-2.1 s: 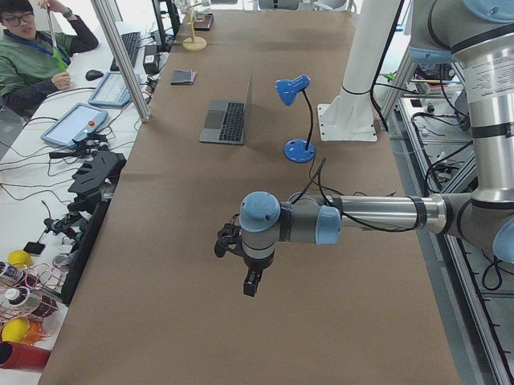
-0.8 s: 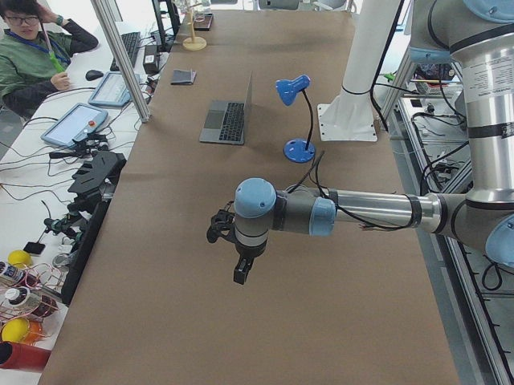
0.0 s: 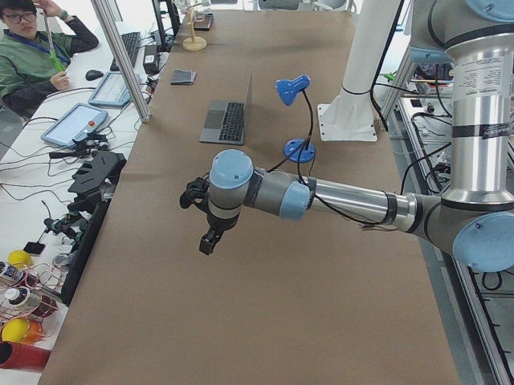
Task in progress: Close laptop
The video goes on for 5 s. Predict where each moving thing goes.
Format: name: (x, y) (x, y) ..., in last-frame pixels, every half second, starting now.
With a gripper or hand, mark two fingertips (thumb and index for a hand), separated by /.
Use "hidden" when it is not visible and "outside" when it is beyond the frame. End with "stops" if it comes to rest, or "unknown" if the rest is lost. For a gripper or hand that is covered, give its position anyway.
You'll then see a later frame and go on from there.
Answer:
hand on the right: (43, 14)/(35, 4) (44, 17)/(38, 5) (45, 18)/(40, 6) (46, 13)/(41, 4) (46, 12)/(41, 3) (47, 10)/(40, 3) (47, 11)/(41, 3) (47, 15)/(42, 5) (47, 18)/(43, 8) stops
robot's left gripper: (209, 249)/(226, 226) (202, 226)/(222, 204) (195, 192)/(214, 172) (217, 161)/(227, 144) (242, 135)/(242, 134) (255, 124)/(255, 124) (261, 111)/(261, 111) (261, 109)/(261, 109) (259, 109)/(259, 109) (255, 107)/(255, 107) (246, 107)/(246, 107)
robot's right gripper: (265, 5)/outside (260, 3)/outside (258, 7)/(254, 2) (257, 23)/(256, 22) (264, 38)/(264, 38) (272, 60)/(272, 60) (270, 71)/(270, 71) (263, 74)/(263, 74) (259, 77)/(259, 77) (254, 76)/(254, 76) (250, 76)/(250, 76)

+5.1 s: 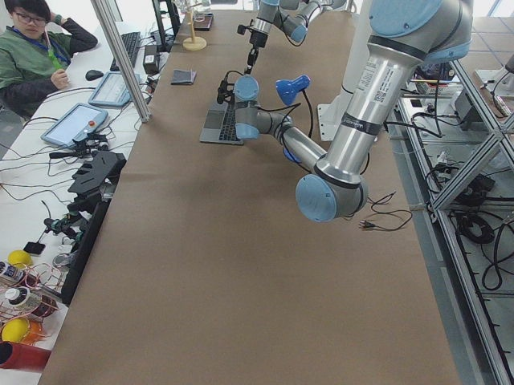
robot's left gripper: (243, 107)/(243, 107) (233, 107)/(233, 107) (224, 110)/(224, 110) (213, 116)/(213, 116) (204, 123)/(204, 123) (203, 132)/(203, 132) (205, 134)/(205, 134) (204, 124)/(204, 124) (197, 142)/(201, 130) (187, 184)/(199, 163) (172, 226)/(188, 204)
robot's right gripper: (249, 76)/(249, 76) (242, 77)/(242, 77) (231, 80)/(231, 80) (225, 85)/(225, 85) (222, 89)/(222, 89) (221, 95)/(221, 95) (220, 95)/(220, 95) (216, 78)/(216, 78) (219, 52)/(220, 49) (238, 29)/(237, 22) (248, 14)/(248, 7)

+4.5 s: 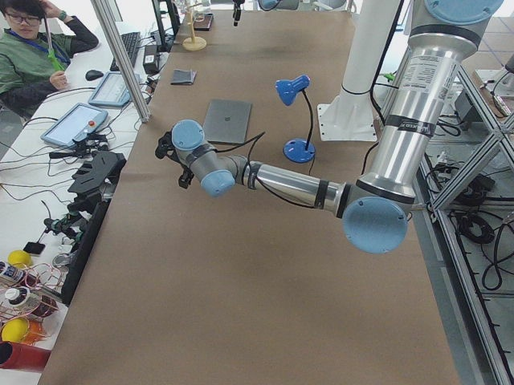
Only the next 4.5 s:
hand on the right: (45, 15)/(39, 4) (46, 20)/(42, 10) (47, 16)/(43, 7) (48, 11)/(42, 3) (48, 12)/(44, 4) (50, 16)/(46, 9) (51, 20)/(47, 13) (49, 21)/(46, 13) (47, 18)/(42, 11) (47, 12)/(39, 8)
robot's left gripper: (188, 180)/(199, 159) (172, 223)/(189, 200) (197, 280)/(210, 253) (229, 281)/(238, 253) (234, 276)/(243, 247) (237, 278)/(246, 250) (242, 280)/(250, 251) stops
robot's right gripper: (236, 31)/(236, 24) (247, 15)/(247, 8) (259, 14)/(259, 7) (265, 15)/(266, 8) stops

